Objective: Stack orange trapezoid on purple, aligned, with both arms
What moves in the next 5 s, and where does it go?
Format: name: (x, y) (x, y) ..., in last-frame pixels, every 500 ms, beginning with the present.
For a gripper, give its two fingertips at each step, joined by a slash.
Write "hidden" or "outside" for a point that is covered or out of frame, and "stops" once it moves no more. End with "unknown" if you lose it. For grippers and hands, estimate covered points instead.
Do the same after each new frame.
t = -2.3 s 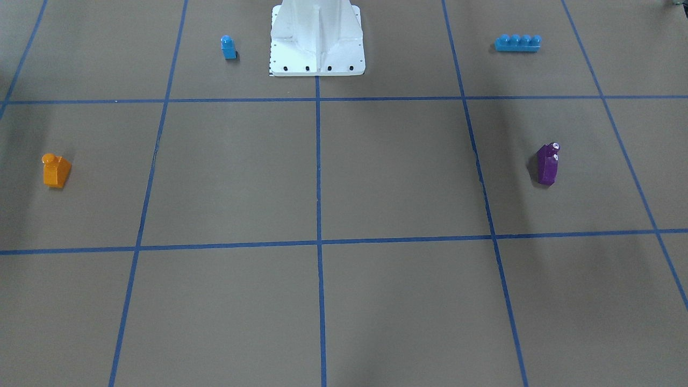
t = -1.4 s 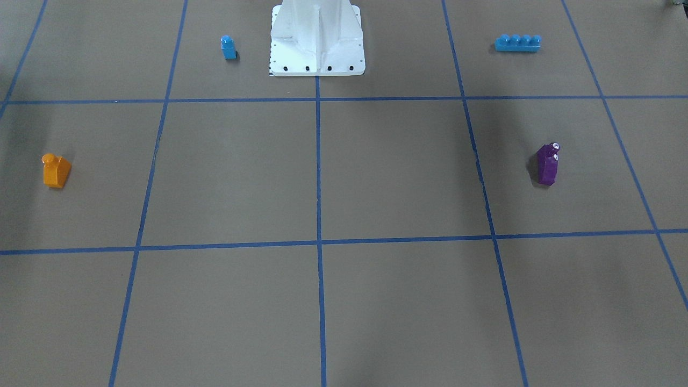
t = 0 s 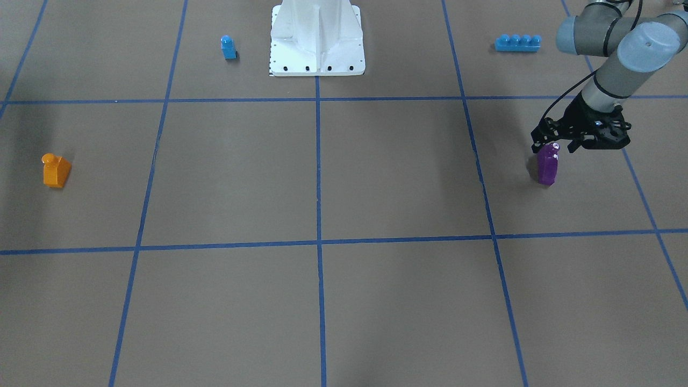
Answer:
purple trapezoid block: (548, 163) (548, 163) (544, 165) (491, 181) (439, 198) (378, 218) (353, 214) (327, 211) (319, 210) stops
robot's left gripper: (568, 152)/(534, 152) (562, 154)/(530, 155) (555, 158)/(535, 158) (535, 154)/(523, 153) (474, 172)/(460, 170) (383, 208)/(368, 205) (333, 211)/(319, 207) (325, 204)/(311, 200) (329, 206)/(311, 199) (346, 214)/(306, 202) (400, 216)/(351, 207)
robot's right gripper: outside outside outside outside outside outside outside outside outside outside (40, 186)/outside

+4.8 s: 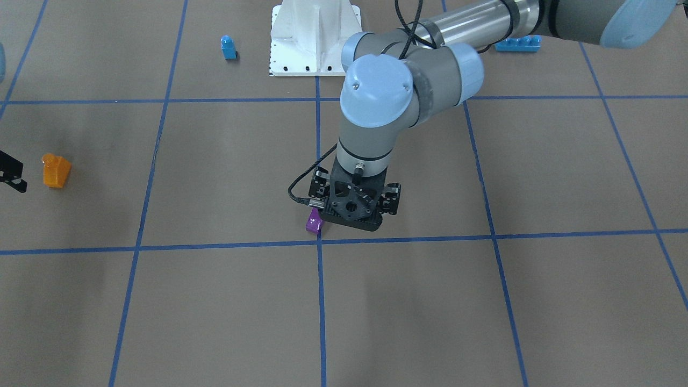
orange trapezoid block: (56, 171) (56, 171) (56, 171) (56, 171) (56, 171) (56, 171) (75, 173) (111, 176) (146, 180) (217, 184) (291, 191)
robot's left gripper: (373, 218)/(328, 207) (435, 212)/(384, 204) (472, 211)/(422, 202) (475, 211)/(426, 202) (479, 211)/(430, 201) (479, 210)/(431, 201) (478, 208)/(429, 199) (478, 207)/(429, 197) (506, 205)/(457, 194) (587, 206)/(538, 195) (627, 202)/(577, 192)
robot's right gripper: (24, 194)/outside (44, 172)/(1, 177) (66, 164)/(26, 167) (71, 170)/(34, 172) (69, 176)/(37, 177) (71, 174)/(39, 176) (71, 173)/(45, 174) (73, 172)/(59, 172) (137, 181)/(121, 180) (261, 183)/(245, 180) (328, 201)/(314, 196)

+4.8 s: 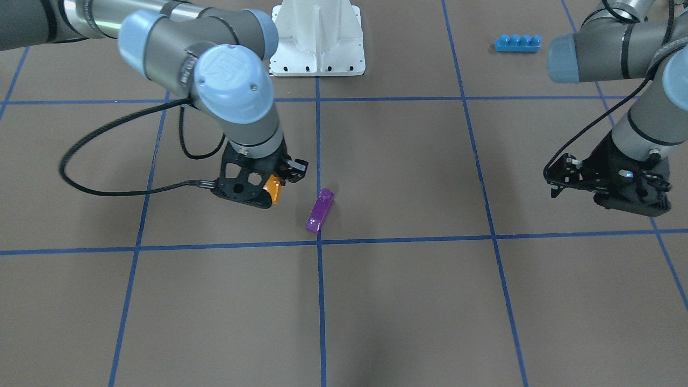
orange trapezoid block: (271, 187) (316, 196) stops
robot's right gripper: (311, 193)/(296, 189) (332, 199)/(319, 193) (332, 197)/(320, 190) (331, 200)/(318, 193) (333, 198)/(321, 191) (332, 200)/(320, 193) (332, 202)/(320, 195) (332, 202)/(320, 195) (331, 204)/(319, 197) (337, 204)/(321, 196) (347, 206)/(310, 189)

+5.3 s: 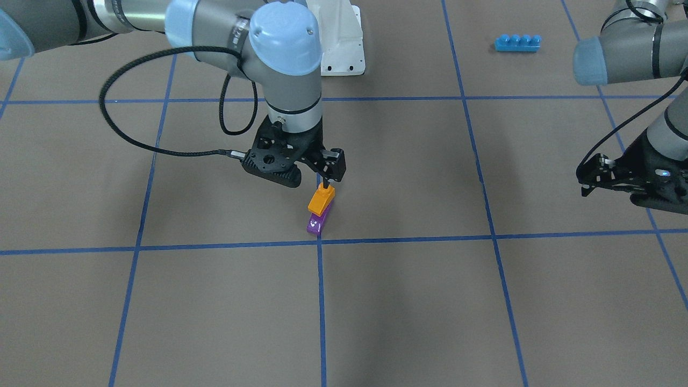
robot's left gripper: (635, 202)/(585, 193) outside/(650, 185) outside outside outside outside outside outside outside stops
robot's right gripper: (323, 190)/(279, 175) (181, 204)/(130, 199) (24, 207)/outside outside outside outside outside outside outside outside outside

